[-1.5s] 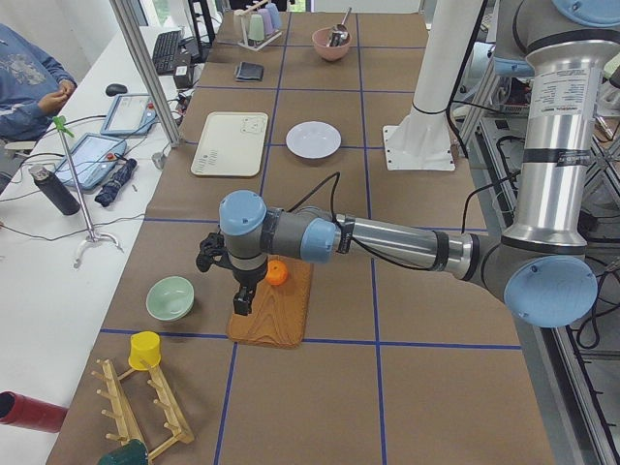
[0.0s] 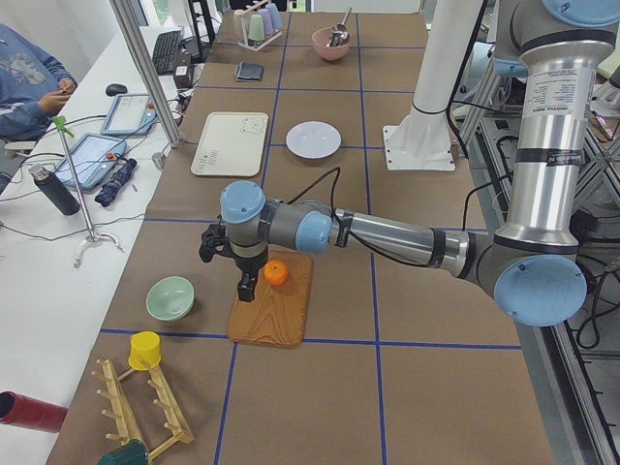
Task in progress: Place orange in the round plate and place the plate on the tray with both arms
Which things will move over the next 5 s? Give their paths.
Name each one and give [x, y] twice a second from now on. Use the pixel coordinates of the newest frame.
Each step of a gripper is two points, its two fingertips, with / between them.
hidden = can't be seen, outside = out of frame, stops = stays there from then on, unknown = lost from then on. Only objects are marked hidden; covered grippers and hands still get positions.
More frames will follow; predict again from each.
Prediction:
orange: [277, 273] [277, 273] [277, 273] [277, 273] [277, 273] [277, 273] [277, 271] [277, 269] [283, 237] [290, 193] [298, 149]
robot's left gripper: [250, 297]/[260, 267] [260, 287]/[269, 260] [269, 277]/[276, 252] [269, 277]/[277, 253] [271, 281]/[279, 257] [273, 284]/[281, 260] [273, 285]/[280, 262] [273, 282]/[279, 263] [271, 248]/[274, 230] [281, 184]/[281, 168] [296, 148]/[295, 135]

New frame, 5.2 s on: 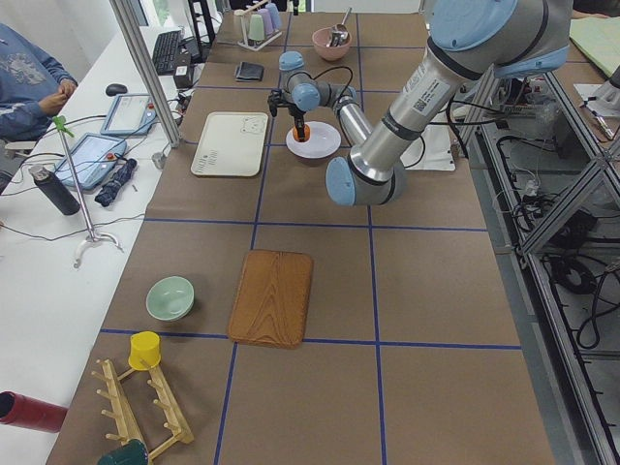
robot's left gripper: [302, 142]/[301, 130] [314, 142]/[313, 131] [313, 144]/[311, 133] [311, 146]/[310, 135] [310, 144]/[308, 129] [305, 145]/[303, 128] [296, 154]/[294, 135] [292, 163]/[291, 143] stops
robot's right gripper: [297, 16]/[296, 12] [298, 19]/[298, 15] [298, 22]/[298, 18] [298, 24]/[298, 20] [299, 31]/[297, 27] [301, 54]/[299, 51] [303, 87]/[304, 85] [310, 108]/[314, 110] [313, 114]/[318, 118] [312, 117]/[318, 122] [313, 121]/[319, 126]

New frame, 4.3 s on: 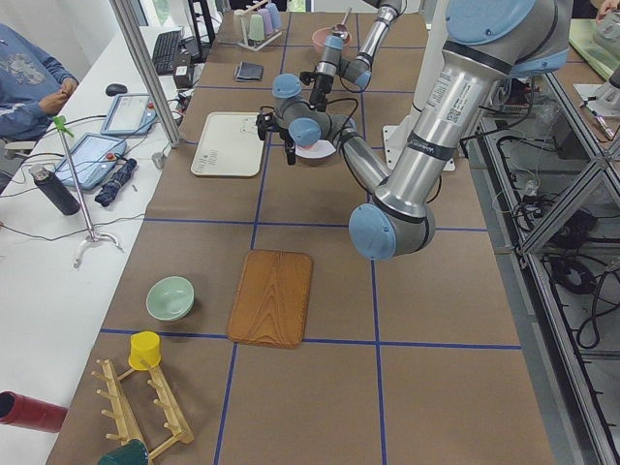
orange: [306, 139] [306, 141] [305, 142] [305, 143] [304, 143] [303, 144] [301, 145] [299, 146] [290, 141] [280, 136] [262, 134]
round white plate: [313, 139] [313, 141] [312, 142] [312, 143] [311, 144] [310, 145] [308, 146] [306, 147] [297, 141] [287, 134] [268, 132]
robot's left gripper: [292, 165]/[290, 145] [291, 164]/[290, 144] [290, 163]/[289, 142] [289, 160]/[288, 140] [289, 159]/[288, 139] [292, 156]/[290, 135] [293, 155]/[291, 135] [293, 156]/[291, 135] [293, 155]/[291, 135] [291, 154]/[290, 134] [284, 154]/[282, 133]
robot's right gripper: [312, 116]/[318, 121] [313, 120]/[319, 125] [312, 123]/[319, 127] [313, 124]/[320, 129] [313, 126]/[320, 130] [312, 128]/[319, 133] [316, 131]/[317, 132] [314, 127]/[315, 128] [309, 122]/[310, 123] [302, 114]/[302, 115] [282, 116]/[282, 116]

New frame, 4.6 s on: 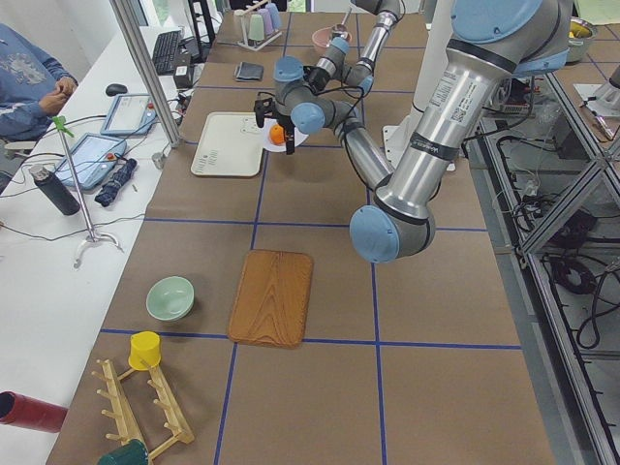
orange: [278, 135] [256, 134] [235, 133] [228, 134] stops
round white plate: [285, 133] [263, 132] [241, 132] [235, 133] stops
robot's left gripper: [290, 154]/[288, 133] [282, 155]/[280, 134] [281, 155]/[279, 134] [282, 156]/[279, 134] [282, 155]/[279, 133] [282, 155]/[280, 134] [282, 156]/[280, 135] [278, 161]/[277, 139] [257, 197]/[265, 176] [229, 253]/[245, 231] [221, 295]/[237, 265]
robot's right gripper: [298, 112]/[299, 113] [275, 117]/[276, 118] [257, 118]/[258, 118] [252, 123]/[252, 123] [249, 123]/[253, 127] [254, 116]/[266, 128] [275, 111]/[285, 120] [278, 95]/[282, 95] [273, 54]/[271, 49] [276, 24]/[271, 17] [282, 13]/[277, 6]

